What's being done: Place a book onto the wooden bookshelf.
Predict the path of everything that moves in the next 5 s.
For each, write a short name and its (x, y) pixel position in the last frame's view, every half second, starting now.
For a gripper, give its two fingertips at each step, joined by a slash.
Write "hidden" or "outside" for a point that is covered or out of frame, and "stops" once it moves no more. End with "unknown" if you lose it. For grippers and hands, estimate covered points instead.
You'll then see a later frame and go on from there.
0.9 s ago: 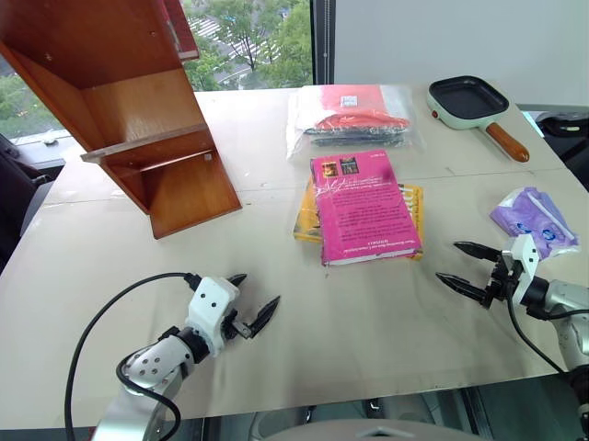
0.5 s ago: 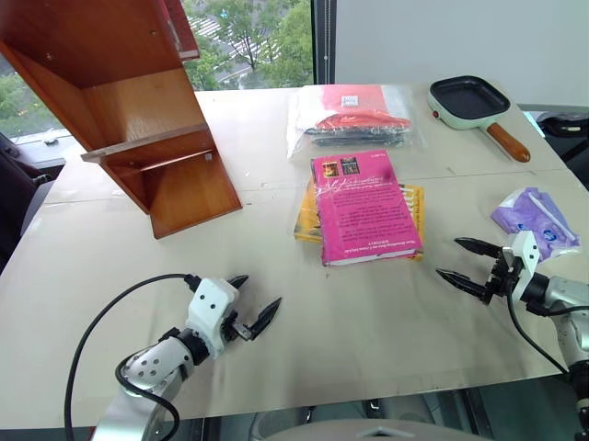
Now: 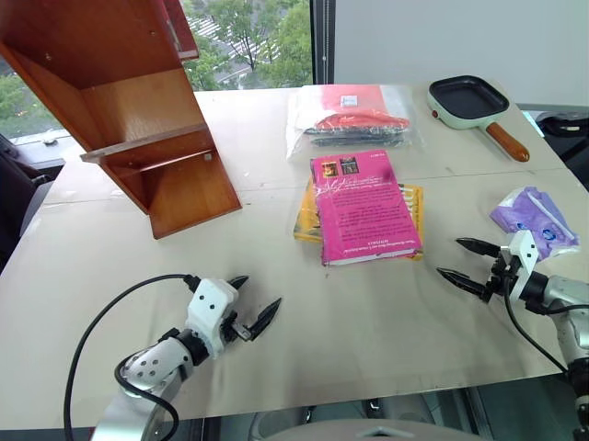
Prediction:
pink paperback book: (361, 206) (359, 206) (356, 204) (329, 210) (318, 217) (319, 217) (319, 217) (325, 216) (331, 217) (327, 203) (320, 149)
left gripper: (248, 277)/(282, 298) (220, 242)/(248, 276) (213, 242)/(240, 280) (214, 243)/(240, 280) (213, 243)/(239, 281) (248, 262)/(270, 266) (263, 236)/(268, 221) (287, 224)/(287, 202) (301, 223)/(301, 208) (295, 213)/(297, 202) (290, 169)/(293, 159)
right gripper: (456, 240)/(436, 268) (457, 175)/(434, 194) (401, 184)/(397, 191) (367, 189)/(366, 194) (355, 195)/(354, 199) (404, 185)/(400, 191) (422, 205)/(415, 240) (435, 219)/(425, 267) (455, 225)/(442, 276) (462, 221)/(447, 271) (452, 206)/(438, 254)

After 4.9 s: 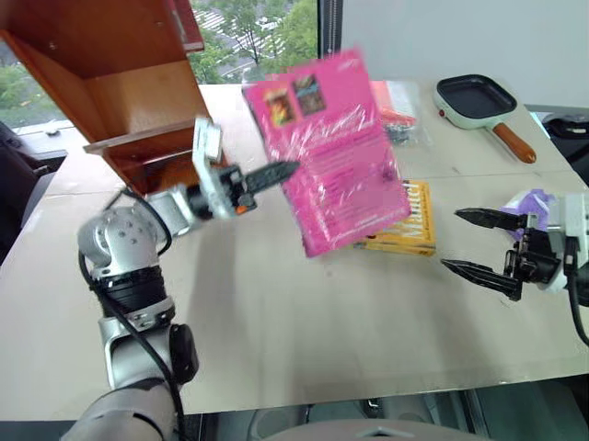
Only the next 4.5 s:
pink paperback book: (328, 153) (292, 129) (255, 105) (212, 88) (158, 96) (134, 102) (133, 107) (148, 111) (149, 114) (161, 111)
left gripper: (297, 175)/(300, 164) (261, 142)/(265, 142) (226, 109)/(230, 120) (185, 85)/(190, 105) (131, 91)/(137, 112) (111, 97)/(117, 118) (117, 101)/(124, 123) (106, 107)/(126, 136) (54, 120)/(100, 157) (73, 155)/(153, 183)
right gripper: (455, 212)/(440, 261) (442, 180)/(428, 225) (428, 148)/(417, 189) (415, 119)/(406, 156) (403, 99)/(403, 129) (398, 91)/(402, 118) (400, 95)/(404, 122) (408, 98)/(410, 128) (417, 100)/(418, 130) (431, 119)/(431, 150)

